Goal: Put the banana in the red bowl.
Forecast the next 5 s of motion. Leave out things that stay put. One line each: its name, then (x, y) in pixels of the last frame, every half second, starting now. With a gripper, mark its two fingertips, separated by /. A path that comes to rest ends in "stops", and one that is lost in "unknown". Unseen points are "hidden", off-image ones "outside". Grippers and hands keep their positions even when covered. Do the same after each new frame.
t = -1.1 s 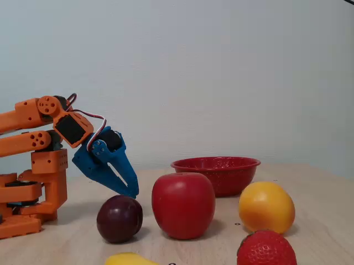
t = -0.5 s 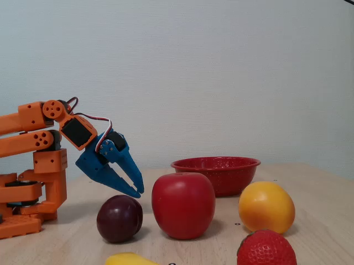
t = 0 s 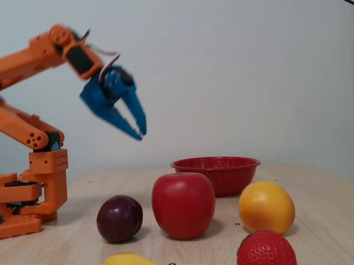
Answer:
yellow banana: (131, 260) (131, 260) (131, 260) (131, 260) (126, 261) (121, 262) (124, 246) (159, 157) (192, 88) (211, 89) (212, 142)
blue two-finger gripper: (141, 139)/(145, 134) (148, 152)/(156, 147) (115, 197)/(160, 178) (72, 251)/(162, 214) (79, 256)/(162, 232) (86, 261)/(163, 250) (94, 249)/(162, 246) (105, 169)/(157, 151) (138, 106)/(169, 83) (179, 104)/(193, 89) (182, 147)/(199, 137)

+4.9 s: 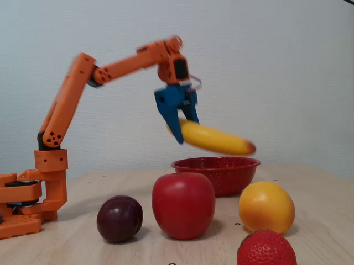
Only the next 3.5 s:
yellow banana: (211, 139) (215, 156) (230, 158) stops
blue two-finger gripper: (181, 143)/(199, 133) (183, 165)/(200, 155) (190, 115)/(211, 100) (176, 127)/(190, 116) (162, 139)/(169, 131) (152, 154)/(156, 149) (149, 174)/(152, 169) (145, 194)/(148, 189)

